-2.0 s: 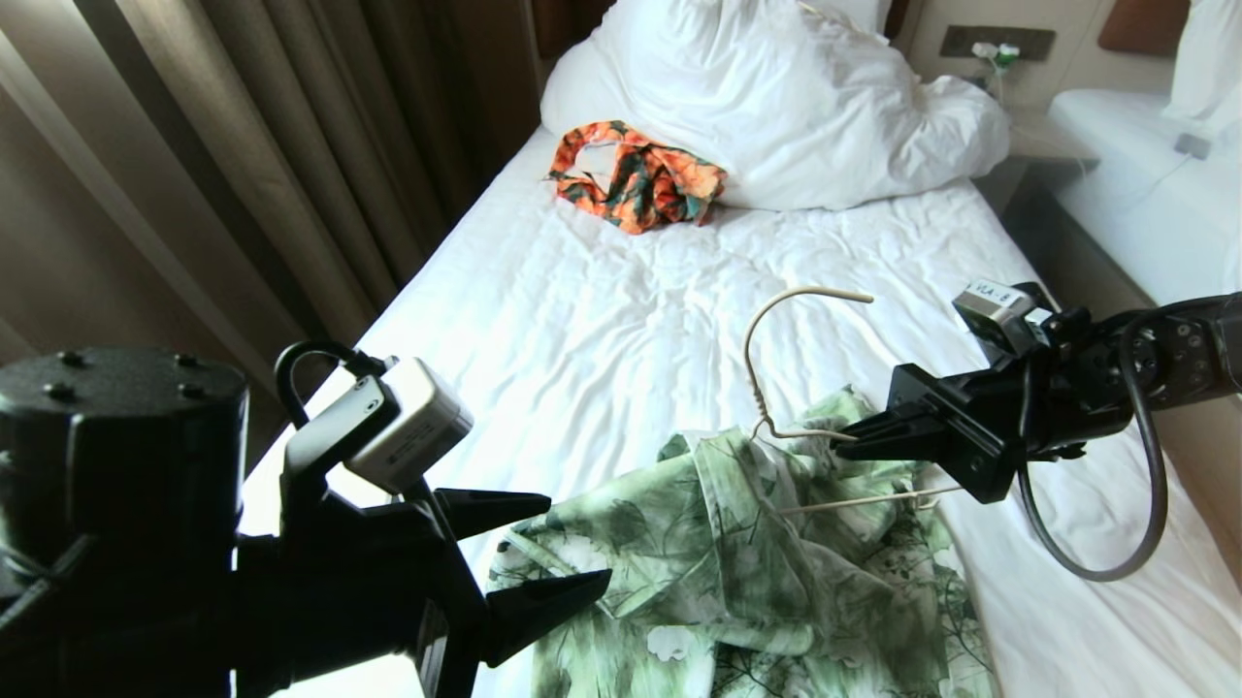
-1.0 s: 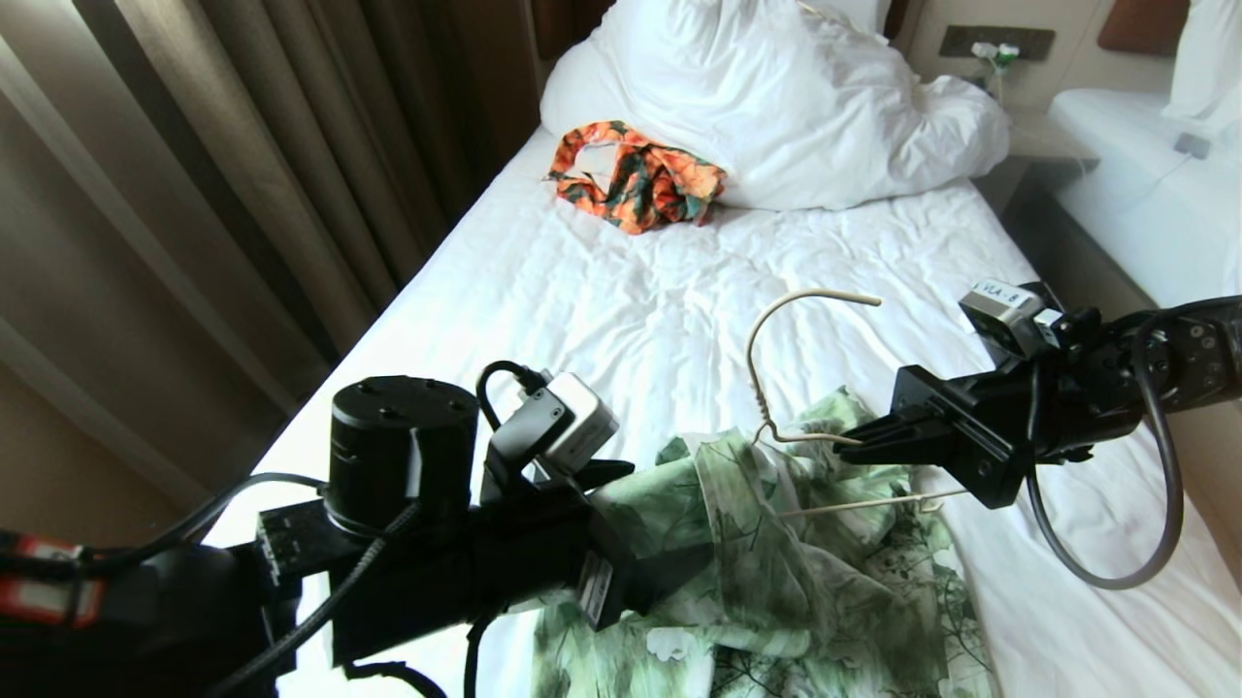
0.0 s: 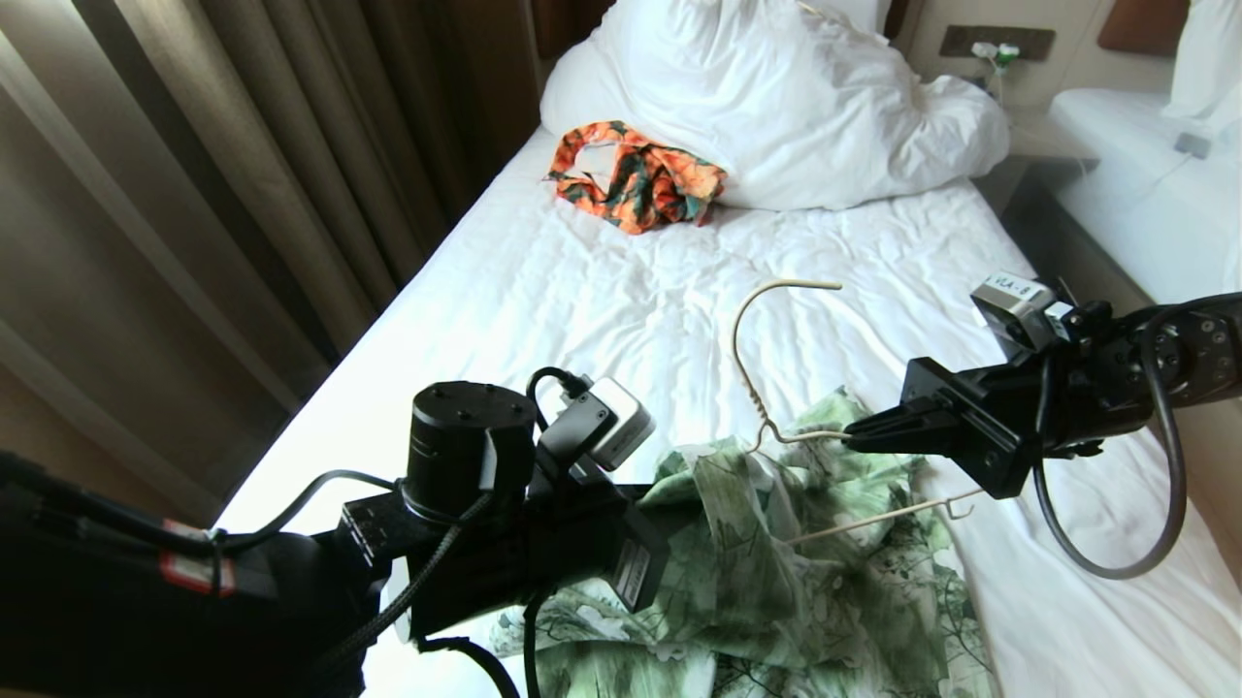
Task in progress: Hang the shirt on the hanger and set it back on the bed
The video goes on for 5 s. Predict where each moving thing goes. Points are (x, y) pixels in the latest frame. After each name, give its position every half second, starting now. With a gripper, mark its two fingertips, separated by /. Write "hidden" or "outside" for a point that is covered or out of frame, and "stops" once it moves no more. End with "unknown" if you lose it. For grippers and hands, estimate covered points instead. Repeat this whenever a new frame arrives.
beige wire hanger: (780, 446) (780, 439) (780, 418) (786, 398) (791, 392) (797, 389) (803, 372) (812, 324) (823, 328) stops
robot's left gripper: (679, 491)/(689, 501) (683, 485)/(690, 492) (692, 473)/(698, 478) (705, 496)/(711, 502) (711, 499)/(717, 504) (724, 501)/(730, 506) (730, 483)/(736, 488) (737, 449)/(743, 454) (745, 451)/(752, 456) stops
robot's right gripper: (842, 436)/(839, 434) (870, 457)/(835, 414) (951, 459)/(891, 387) (1087, 412)/(1026, 349) (1117, 390)/(1107, 346) (1110, 410)/(1107, 390) (1062, 412)/(1062, 412) (964, 429)/(965, 429) (917, 439)/(917, 439) (872, 472)/(884, 475) (801, 467)/(827, 472)

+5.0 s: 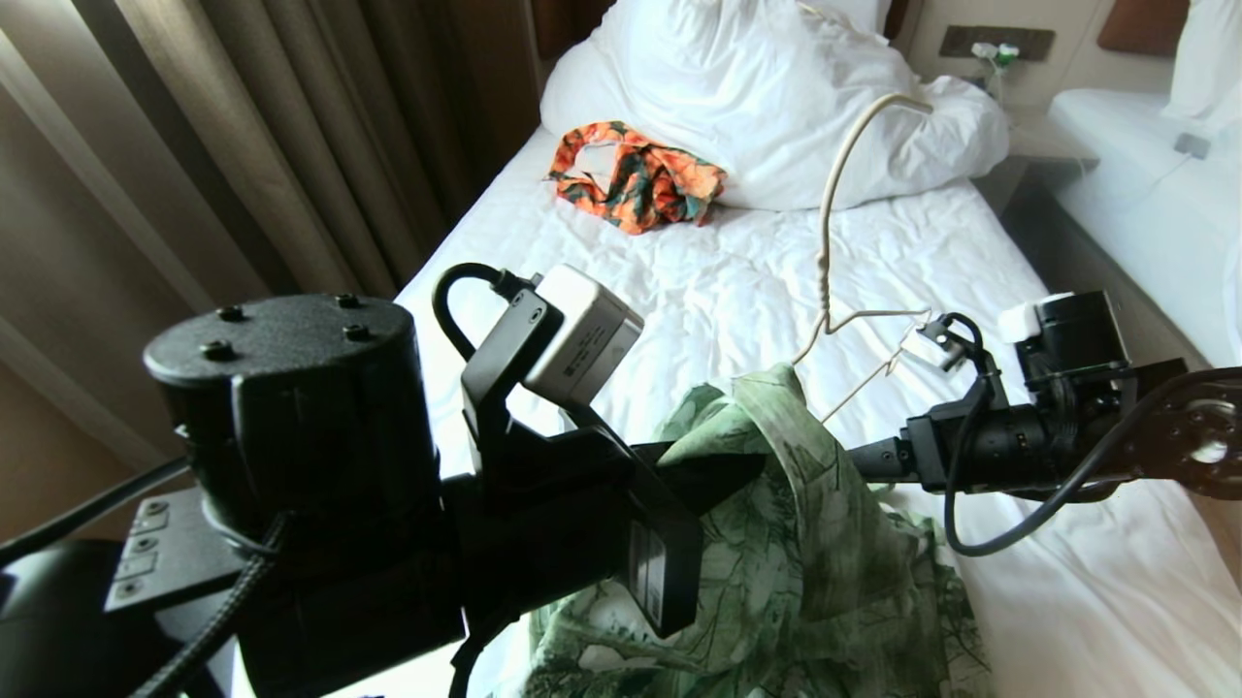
robot's right gripper: (801, 467)/(827, 472) (777, 458)/(808, 477) (773, 457)/(796, 476) (782, 475)/(782, 476) (804, 466)/(804, 466) (852, 448)/(853, 448) (800, 458)/(808, 465) (788, 474)/(813, 493) (777, 429)/(796, 471) (769, 428)/(787, 484) (771, 423)/(787, 478)

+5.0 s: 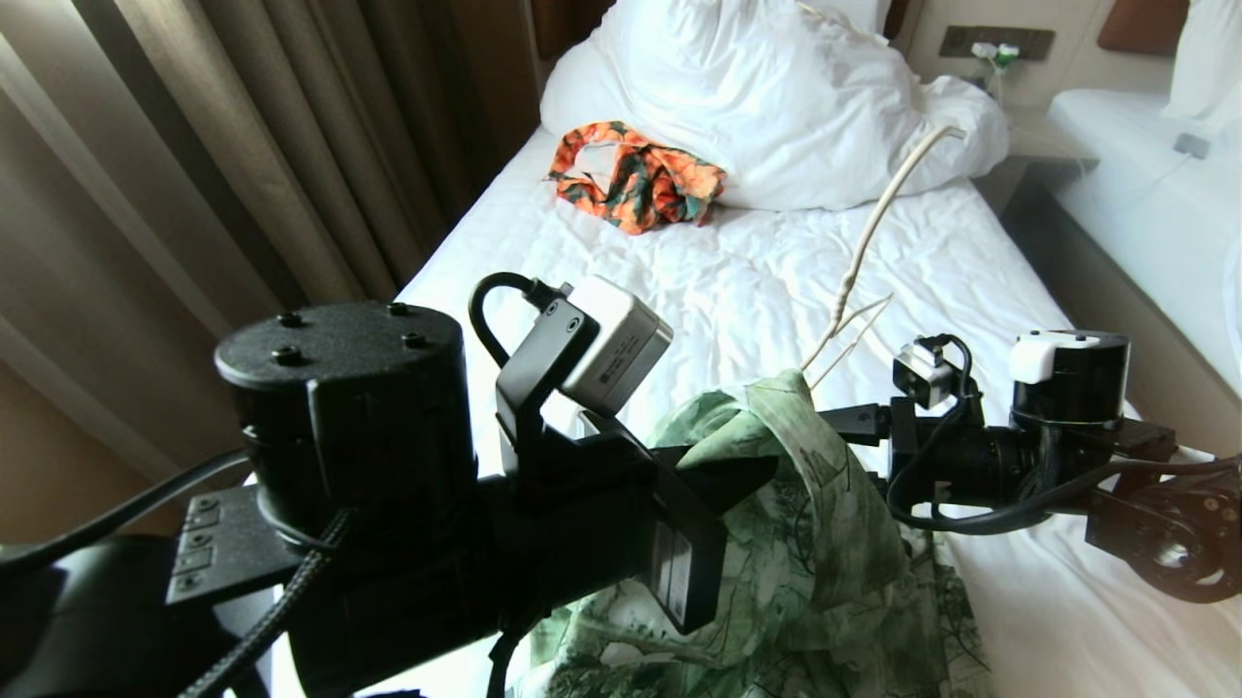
green floral shirt: (767, 562) (767, 562) (767, 562) (767, 557) (763, 551) (762, 559) (773, 577) (793, 595) (800, 607) stops
beige wire hanger: (831, 332) (834, 336) (830, 336) (822, 331) (796, 327) (784, 344) (798, 407) (820, 523) (827, 597) (828, 617) (831, 615)
robot's left gripper: (761, 454)/(768, 459) (762, 455)/(769, 459) (761, 454)/(768, 459) (759, 445)/(766, 450) (743, 426)/(750, 430) (743, 468)/(749, 471) (743, 484)/(750, 488) (769, 606)/(776, 611) outside stops
robot's right gripper: (771, 423)/(787, 478) (778, 451)/(780, 457) (787, 450)/(787, 451) (829, 427)/(829, 428) (862, 405)/(862, 406) (886, 381)/(886, 382) (875, 393)/(875, 394) (878, 315)/(879, 316) (801, 374)/(802, 375) (736, 461)/(754, 463) (717, 494)/(765, 491)

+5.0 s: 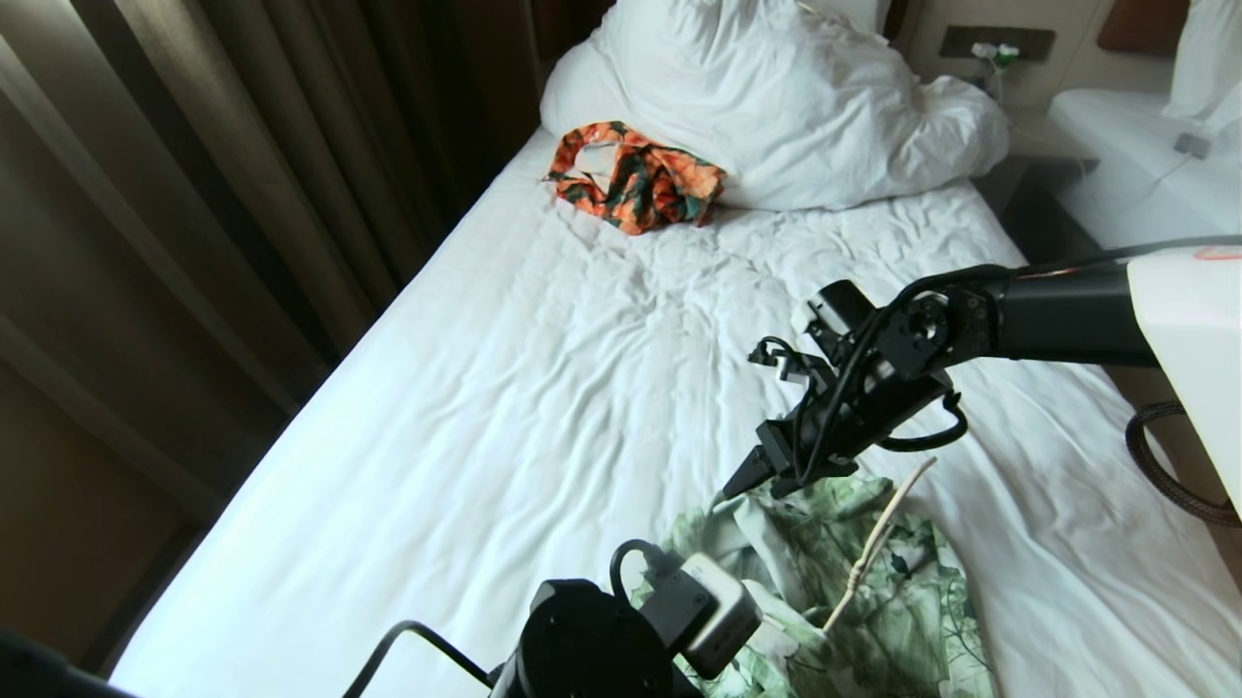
green floral shirt: (800, 611) (800, 611) (800, 609) (798, 604) (787, 600) (780, 596) (780, 593) (776, 591) stops
beige wire hanger: (831, 615) (833, 611) (833, 603) (830, 573) (807, 552) (780, 528) (763, 507) (754, 495) (759, 478) (746, 472) (734, 467)
robot's left gripper: outside outside outside (788, 670)/(795, 676) (761, 682)/(768, 688) (731, 643)/(738, 649) (706, 621)/(713, 626) (689, 619)/(696, 626) (694, 602)/(702, 608) (683, 585)/(690, 591) (667, 565)/(673, 570)
robot's right gripper: (717, 494)/(765, 491) (733, 512)/(767, 502) (752, 504)/(753, 504) (780, 462)/(781, 462) (794, 423)/(795, 424) (806, 422)/(807, 423) (825, 420)/(826, 420) (833, 416)/(834, 417) (823, 422)/(824, 422) stops

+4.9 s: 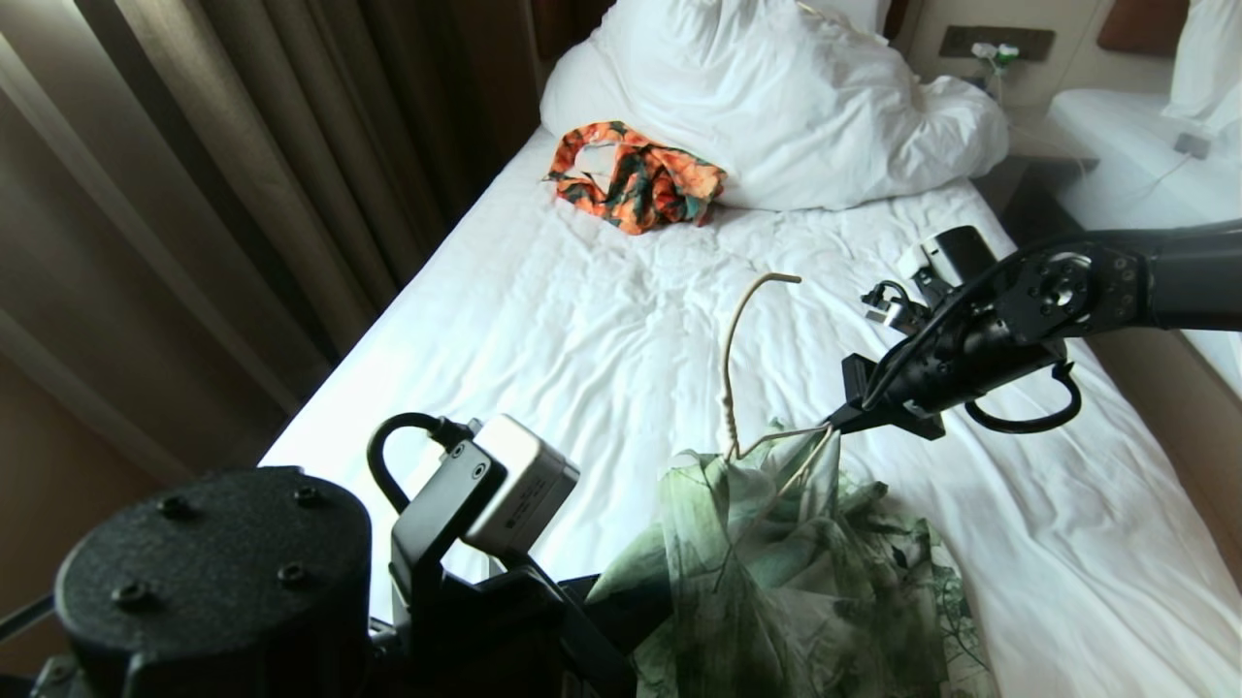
green floral shirt: (772, 586) (771, 585) (772, 582) (772, 569) (770, 554) stops
beige wire hanger: (736, 467) (730, 465) (737, 459) (756, 416) (783, 369) (789, 352) stops
robot's left gripper: (672, 574)/(678, 578) (666, 566)/(672, 571) (673, 560)/(679, 565) (697, 518)/(704, 522) (732, 463)/(739, 467) (740, 450)/(747, 453) (734, 442)/(742, 445) (730, 450)/(737, 453) stops
robot's right gripper: (820, 425)/(821, 426) (821, 422)/(822, 423) (831, 404)/(832, 404) (826, 355)/(827, 355) (830, 308)/(832, 309) (873, 295)/(874, 296) (868, 361)/(899, 367) (816, 366)/(886, 370) (814, 365)/(900, 367) (816, 364)/(910, 363) (815, 366)/(910, 363)

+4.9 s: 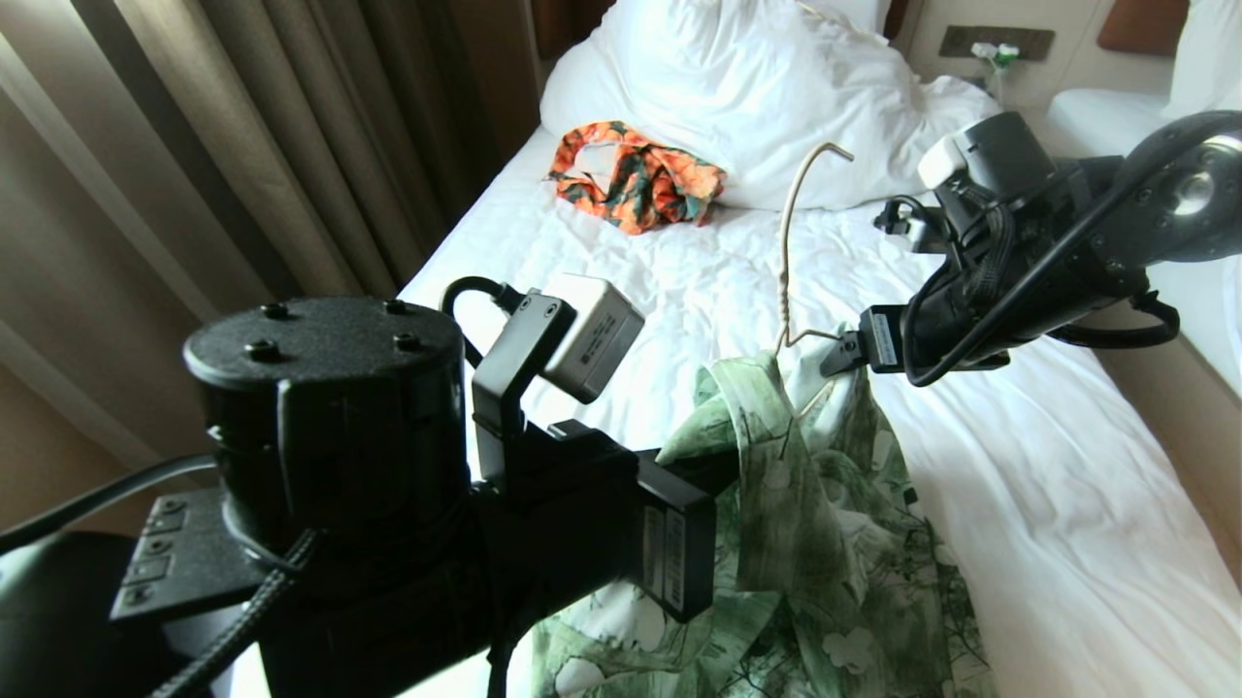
green floral shirt: (765, 547) (765, 550) (765, 553) (769, 552) (783, 544) (795, 517) (807, 475) (814, 443) (815, 422) (818, 408) (825, 407)
beige wire hanger: (782, 351) (780, 356) (778, 361) (781, 364) (796, 363) (819, 305) (840, 233) (848, 192) (843, 150) (841, 125) (858, 116)
robot's left gripper: (729, 451)/(737, 454) (728, 454)/(735, 457) (724, 455)/(731, 459) (728, 483)/(735, 487) (735, 488)/(742, 491) (783, 409)/(790, 412) (819, 355)/(826, 356) (827, 310)/(834, 311) (826, 274)/(834, 275) (820, 252)/(829, 252) (843, 254)/(852, 255)
robot's right gripper: (815, 366)/(911, 363) (837, 365)/(885, 364) (854, 368)/(855, 368) (849, 346)/(851, 346) (837, 323)/(839, 323) (852, 276)/(854, 277) (861, 186)/(863, 187) (886, 204)/(888, 205) (900, 205)/(925, 212) (966, 185)/(1027, 206) (1052, 109)/(1054, 109)

